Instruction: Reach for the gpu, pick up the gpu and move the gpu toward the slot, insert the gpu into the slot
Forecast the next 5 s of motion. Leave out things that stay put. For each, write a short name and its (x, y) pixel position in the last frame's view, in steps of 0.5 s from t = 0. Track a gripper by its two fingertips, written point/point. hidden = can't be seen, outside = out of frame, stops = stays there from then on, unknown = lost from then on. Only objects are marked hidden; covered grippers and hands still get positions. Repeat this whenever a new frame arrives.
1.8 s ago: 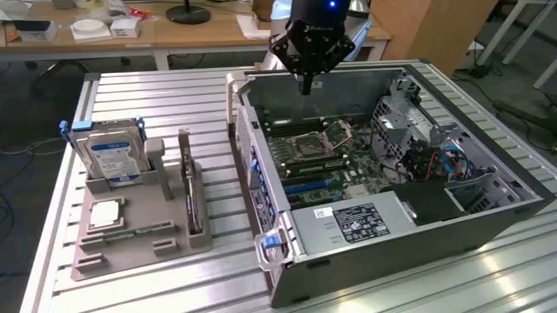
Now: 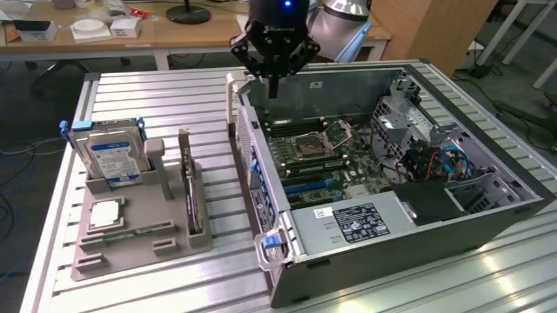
gripper: (272, 97)/(272, 97) (258, 99)/(258, 99) (244, 101)/(244, 101) (230, 103)/(230, 103) (215, 105)/(215, 105) (197, 107)/(197, 107) (181, 109)/(181, 109) (170, 111)/(170, 111) (170, 111)/(170, 111) (175, 110)/(165, 111) (183, 109)/(156, 111)

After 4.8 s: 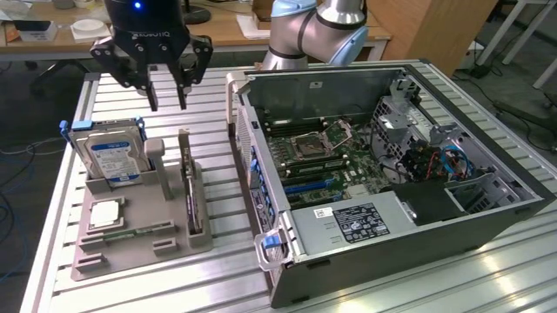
gripper: (181, 110)/(159, 111) (184, 110)/(153, 112) (184, 113)/(149, 116) (185, 120)/(150, 124) (187, 128)/(152, 133) (188, 134)/(153, 139) (188, 139)/(154, 143) (189, 143)/(155, 148) (190, 148)/(157, 153) (191, 154)/(158, 159) (192, 157)/(160, 162)

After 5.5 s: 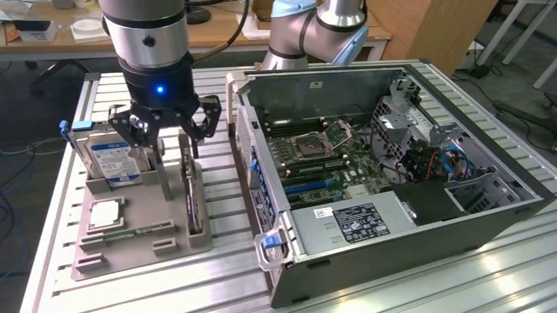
gripper: (194, 157)/(162, 162) (196, 160)/(164, 165) (198, 163)/(166, 169) (199, 167)/(168, 172) (200, 171)/(169, 177) (201, 176)/(170, 182) (202, 181)/(172, 186) (203, 183)/(173, 189) (203, 186)/(173, 192) (204, 190)/(174, 196) (204, 193)/(175, 199)

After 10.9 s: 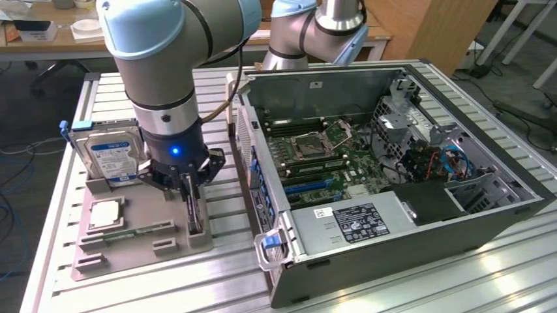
slim graphics card: (190, 183) (190, 183) (190, 183) (188, 178) (187, 171) (185, 164) (184, 156) (182, 148) (181, 140) (180, 137) (179, 133)
gripper: (196, 197)/(187, 199) (196, 197)/(187, 199) (196, 197)/(187, 199) (195, 192)/(186, 194) (194, 185)/(184, 187) (193, 178)/(183, 180) (191, 170)/(181, 172) (190, 161)/(179, 163) (189, 153)/(177, 155) (188, 149)/(177, 151) (187, 145)/(176, 146)

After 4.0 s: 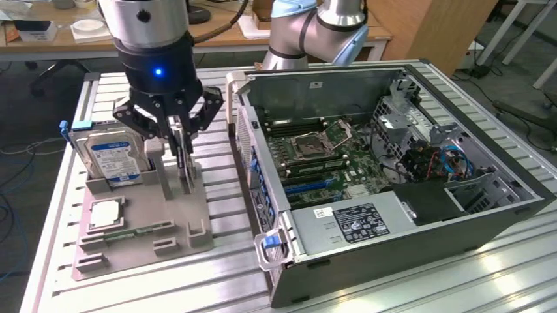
slim graphics card: (181, 140) (180, 137) (179, 133) (178, 126) (175, 117) (173, 106) (171, 95) (169, 87) (168, 82) (175, 81) (188, 80)
gripper: (189, 153)/(177, 155) (188, 149)/(177, 151) (187, 145)/(176, 146) (186, 136)/(174, 138) (184, 126)/(172, 127) (182, 114)/(169, 116) (180, 104)/(167, 105) (178, 92)/(165, 93) (178, 90)/(164, 92) (184, 90)/(170, 92) (195, 89)/(182, 91)

